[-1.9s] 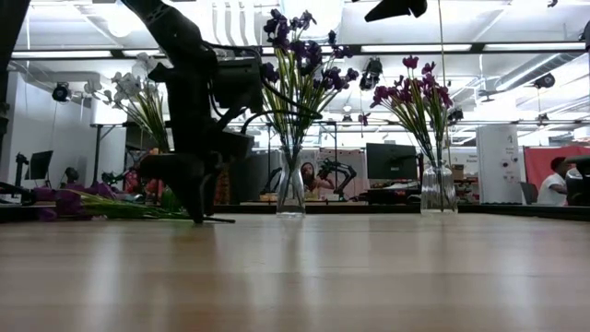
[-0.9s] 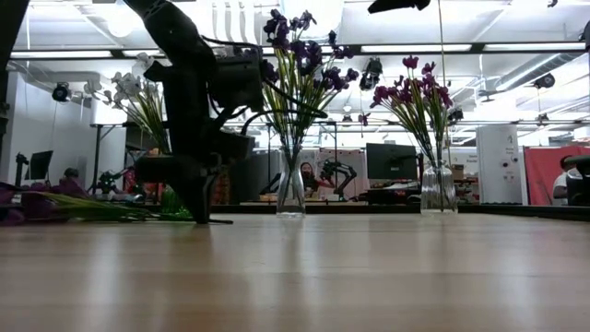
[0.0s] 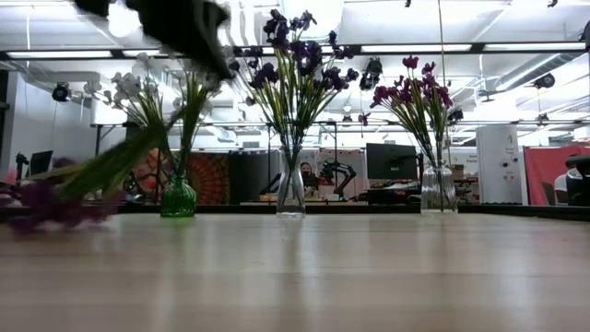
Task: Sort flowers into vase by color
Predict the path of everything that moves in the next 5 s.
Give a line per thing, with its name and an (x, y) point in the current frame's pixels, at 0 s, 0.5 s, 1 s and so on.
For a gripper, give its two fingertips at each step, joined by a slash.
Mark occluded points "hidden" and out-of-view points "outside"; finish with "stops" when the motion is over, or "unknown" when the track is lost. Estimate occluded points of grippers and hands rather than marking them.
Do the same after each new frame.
magenta flower bunch: (92, 175) (120, 111) (185, 77) (275, 94) (317, 109) (361, 110) (381, 107) (385, 101) (390, 95) (405, 74) (429, 48)
robot's left gripper: (226, 86)/(226, 86) outside outside outside outside outside outside outside outside outside outside
robot's right gripper: outside outside outside/(382, 18) outside/(388, 17) outside outside outside outside outside outside outside

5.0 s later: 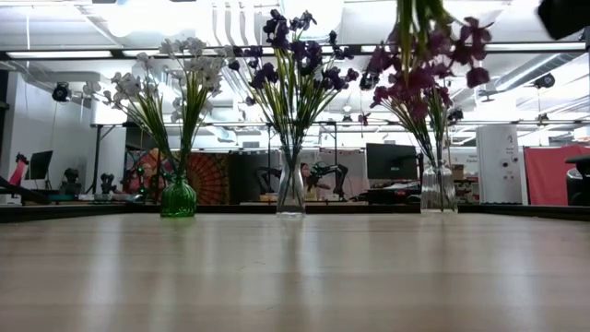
magenta flower bunch: (429, 48) (435, 43) (441, 39) (438, 32) (438, 26) (438, 22) (453, 18) (472, 14) (472, 17) (472, 19) (436, 18)
robot's left gripper: outside outside outside outside (435, 2)/outside outside outside outside outside outside (273, 15)/(273, 15)
robot's right gripper: outside outside (436, 16)/(435, 13) (432, 13)/(431, 9) (424, 0)/outside (420, 3)/outside (424, 10)/outside (425, 8)/outside outside outside outside

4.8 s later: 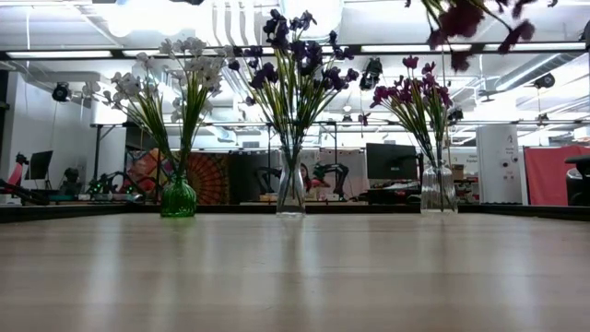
magenta flower bunch: (472, 20) (381, 14) hidden hidden hidden hidden hidden (372, 14) (371, 25) (372, 36) (397, 45)
robot's left gripper: outside (263, 8)/(263, 8) outside outside outside outside outside outside outside outside outside
robot's right gripper: outside outside outside outside outside outside outside outside (373, 12)/(373, 12) (358, 38)/(358, 39) (382, 57)/(382, 57)

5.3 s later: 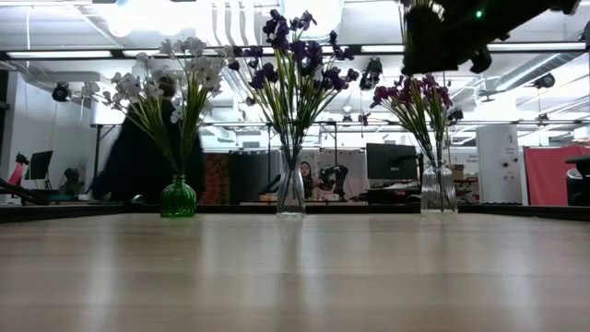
magenta flower bunch: (419, 51) (420, 60) (426, 66) (428, 70) (429, 73) (430, 74) (430, 74) (430, 76) (430, 77) (431, 87) (431, 100)
robot's right gripper: (403, 71)/(403, 72) (413, 77)/(414, 77) (424, 85)/(424, 85) (424, 91)/(425, 91) (426, 92)/(426, 92) (425, 90)/(425, 90) (424, 94)/(425, 94) (424, 96)/(424, 96) (425, 95)/(425, 95) (422, 96)/(428, 95) (420, 96)/(431, 96)

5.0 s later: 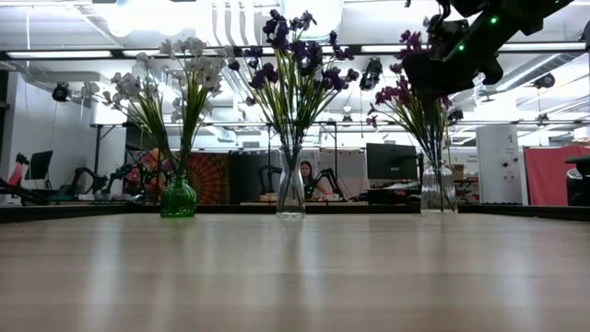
magenta flower bunch: (431, 100) (434, 111) (436, 112) (438, 110) (439, 109) stops
robot's left gripper: outside outside outside outside outside outside outside outside outside outside (86, 9)/outside
robot's right gripper: (420, 96)/(431, 96) (422, 107)/(439, 106) (425, 99)/(446, 102) (428, 79)/(447, 87) (430, 68)/(446, 80) (431, 40)/(447, 57) outside/(439, 17) outside outside outside/(470, 20) (490, 8)/(468, 29)

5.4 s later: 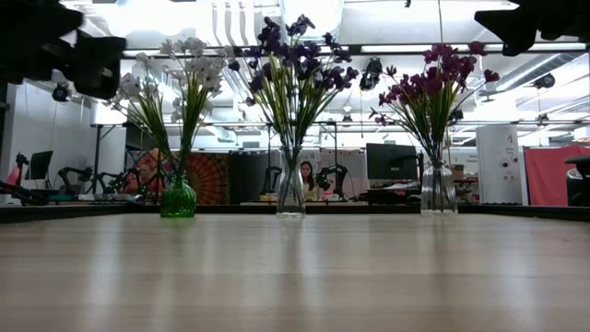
robot's left gripper: (115, 40)/(77, 19) (134, 51)/(100, 37) (148, 84)/(121, 75) (100, 16)/(57, 1) (119, 70)/(86, 61) (120, 81)/(87, 72) (121, 88)/(88, 80) (122, 94)/(88, 87) (122, 99)/(89, 92) stops
robot's right gripper: (491, 5)/(469, 25) (491, 12)/(469, 31) (493, 33)/(470, 46) (501, 0)/(476, 19) (505, 36)/(473, 45) (474, 54)/(455, 66) (467, 67)/(452, 90) (476, 84)/(458, 100) stops

